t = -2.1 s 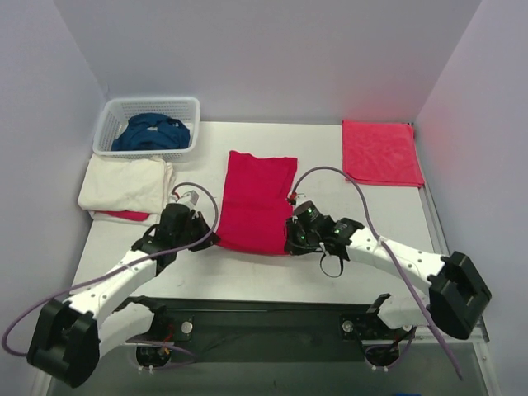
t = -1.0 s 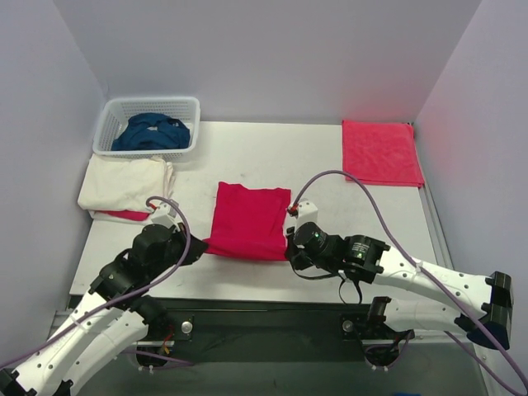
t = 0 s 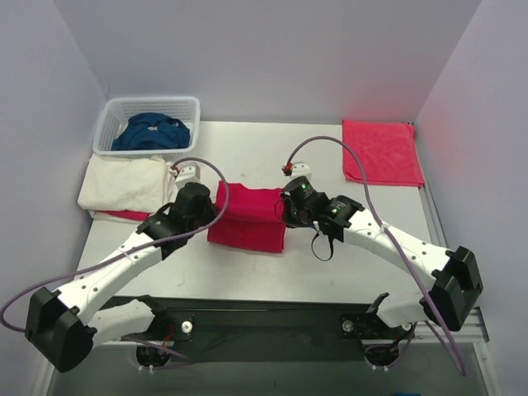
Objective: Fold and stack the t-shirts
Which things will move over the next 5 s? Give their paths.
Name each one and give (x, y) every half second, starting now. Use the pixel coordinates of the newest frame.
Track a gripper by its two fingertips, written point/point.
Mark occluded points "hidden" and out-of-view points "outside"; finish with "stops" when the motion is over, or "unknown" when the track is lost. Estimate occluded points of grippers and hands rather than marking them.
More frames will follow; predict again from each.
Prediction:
crimson red t-shirt: (249, 218) (248, 211) (249, 197) (253, 184) (255, 184) (256, 183) (257, 182) (257, 184) stops
left gripper: (219, 210)/(216, 217) (234, 191)/(231, 196) (235, 173)/(231, 179) (238, 162)/(231, 167) (243, 161)/(232, 167) (248, 163)/(238, 169) (251, 158)/(241, 163) (245, 159)/(234, 164) (239, 170)/(228, 174) (240, 180)/(230, 185) (236, 188)/(226, 192)
right gripper: (284, 216)/(285, 223) (280, 197)/(281, 204) (283, 182)/(284, 188) (285, 167)/(287, 173) (283, 164)/(285, 170) (277, 165)/(279, 171) (283, 158)/(286, 164) (289, 157)/(296, 163) (290, 162)/(297, 167) (280, 177)/(285, 182) (275, 185)/(279, 191)

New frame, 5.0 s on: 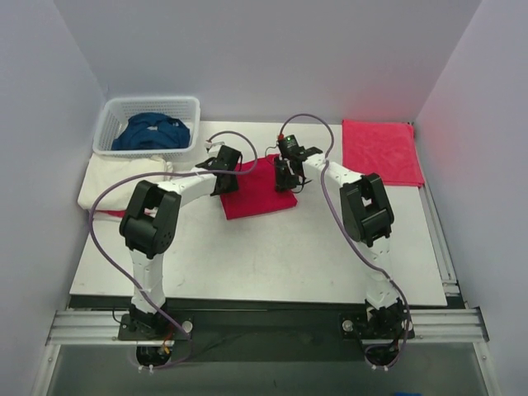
crimson red t-shirt: (257, 187) (251, 191) (250, 195) (247, 206) (263, 207) (266, 208) (267, 209) (262, 207) (241, 206) (194, 198) (154, 195)
left gripper: (237, 187)/(227, 191) (229, 192)/(219, 197) (209, 203)/(186, 214) (211, 187)/(215, 199) (212, 167)/(227, 191) (230, 173)/(244, 201) (233, 189)/(241, 207) (234, 197)/(234, 204) (224, 196)/(219, 198) (196, 185)/(190, 187) (154, 171)/(148, 174)
right gripper: (276, 185)/(279, 191) (274, 188)/(277, 194) (274, 197)/(277, 203) (267, 216)/(272, 221) (283, 213)/(290, 217) (285, 213)/(293, 217) (287, 213)/(294, 217) (291, 203)/(308, 207) (306, 193)/(326, 198) stops

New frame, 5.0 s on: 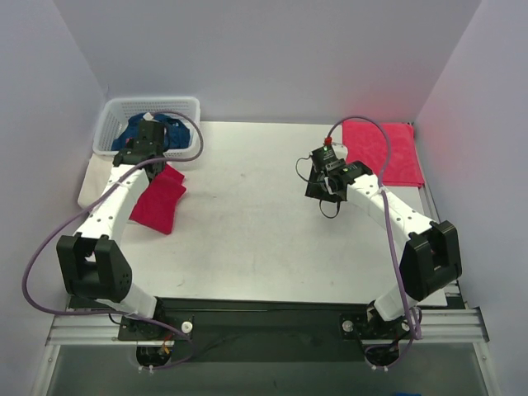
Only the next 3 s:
crimson red t-shirt: (155, 196) (144, 194) (123, 196) (118, 199) stops
left gripper: (155, 172)/(149, 174) (135, 163)/(130, 167) (112, 162)/(106, 165) (110, 168)/(70, 163) (137, 128)/(147, 152) (200, 172)/(212, 204) (215, 184)/(224, 218)
right gripper: (306, 196)/(328, 201) (305, 196)/(327, 202) (303, 198)/(324, 203) (302, 199)/(323, 204) (304, 197)/(326, 203) (320, 206)/(340, 212) (325, 213)/(346, 219)

